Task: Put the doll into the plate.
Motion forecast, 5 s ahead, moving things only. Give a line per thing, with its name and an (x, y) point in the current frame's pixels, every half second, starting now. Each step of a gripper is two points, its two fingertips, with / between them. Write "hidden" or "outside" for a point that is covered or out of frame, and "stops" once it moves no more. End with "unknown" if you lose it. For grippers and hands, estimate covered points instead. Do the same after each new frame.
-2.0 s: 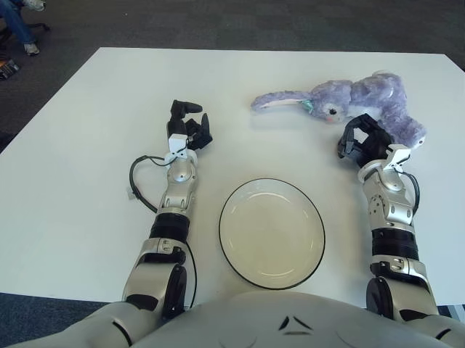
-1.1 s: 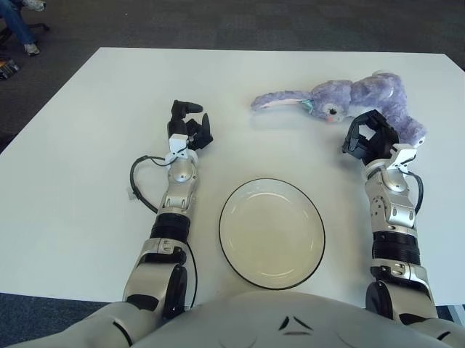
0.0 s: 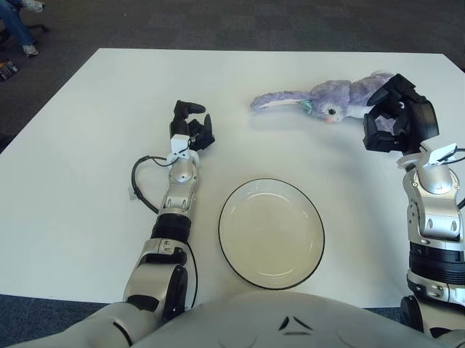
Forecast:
left gripper: (208, 114)/(206, 109) (209, 113)/(207, 109) (211, 113)/(209, 109) (213, 113)/(211, 108) stops
right gripper: (366, 115)/(368, 104) (352, 114)/(360, 86) (341, 115)/(351, 69) (333, 120)/(338, 52) (331, 113)/(334, 45) (329, 112)/(331, 47) (326, 117)/(326, 57) (328, 119)/(326, 63) (328, 120)/(328, 67) (330, 123)/(329, 70) (325, 126)/(324, 76)

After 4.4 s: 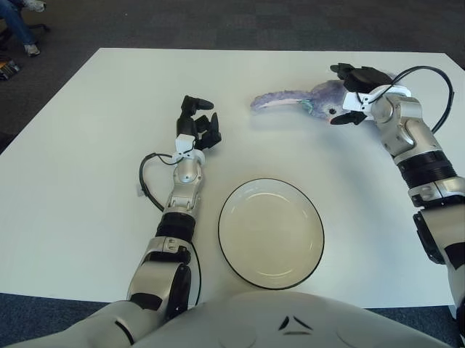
right gripper: (331, 122)/(331, 68) (325, 126)/(325, 75) (324, 127)/(322, 79) (325, 123)/(323, 81) (327, 119)/(324, 82) (323, 119)/(327, 86) (321, 120)/(326, 90) (321, 120)/(326, 93) (322, 120)/(328, 94) stops

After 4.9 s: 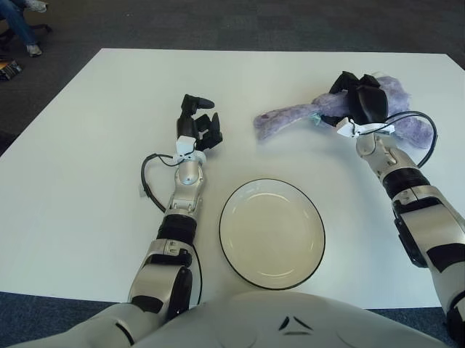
purple plush rabbit doll: (362, 112) (356, 115) (351, 118) (347, 120) (340, 129) (332, 140) (326, 147) (330, 144) (338, 133) (343, 125) (345, 123)
right gripper: (321, 117)/(330, 92) (321, 115)/(331, 92) (321, 112)/(332, 91) (325, 109)/(332, 91) (328, 108)/(331, 94) (332, 111)/(328, 99) (334, 115)/(326, 104) (336, 114)/(330, 102) (337, 105)/(334, 95) (335, 98)/(334, 90) (331, 99)/(332, 89)

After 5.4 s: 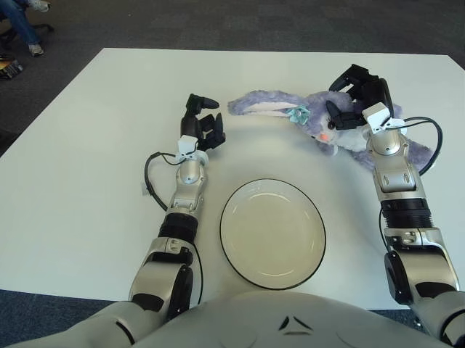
purple plush rabbit doll: (345, 124) (350, 127) (346, 126) (336, 124) stops
right gripper: (327, 102)/(329, 90) (328, 109)/(334, 87) (341, 124)/(338, 80) (347, 130)/(331, 73) (348, 135)/(325, 76) (347, 139)/(320, 82) (346, 142)/(319, 88) (346, 142)/(323, 91) (344, 142)/(329, 94) (342, 141)/(331, 95) (344, 141)/(332, 96)

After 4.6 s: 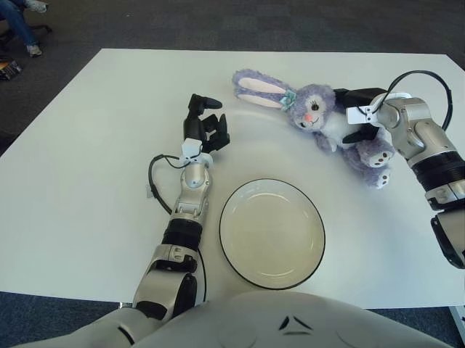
purple plush rabbit doll: (333, 123) (334, 123) (335, 121) (336, 119) (337, 117) (336, 117) (335, 109) (333, 97) (328, 93) (320, 88) (310, 85)
right gripper: (342, 141)/(331, 96) (344, 141)/(333, 96) (344, 139)/(337, 98) (344, 138)/(341, 99) (344, 137)/(343, 98) (344, 138)/(346, 96) (343, 135)/(350, 90) (339, 128)/(353, 81) (334, 127)/(350, 77) (327, 123)/(342, 70) (318, 118)/(330, 63)

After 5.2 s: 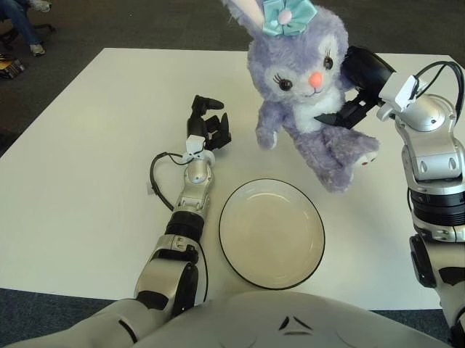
purple plush rabbit doll: (306, 86) (304, 83) (302, 105) (300, 125) (297, 145) (292, 157) (290, 159) (288, 160) (288, 163) (287, 167) (284, 169)
right gripper: (315, 118)/(325, 62) (311, 109)/(320, 57) (312, 131)/(315, 84) (311, 150)/(310, 99) (309, 169)/(304, 114) (305, 179)/(297, 121) (303, 181)/(295, 122) (302, 183)/(292, 124) (305, 187)/(292, 126) (306, 190)/(289, 130) (303, 190)/(284, 134)

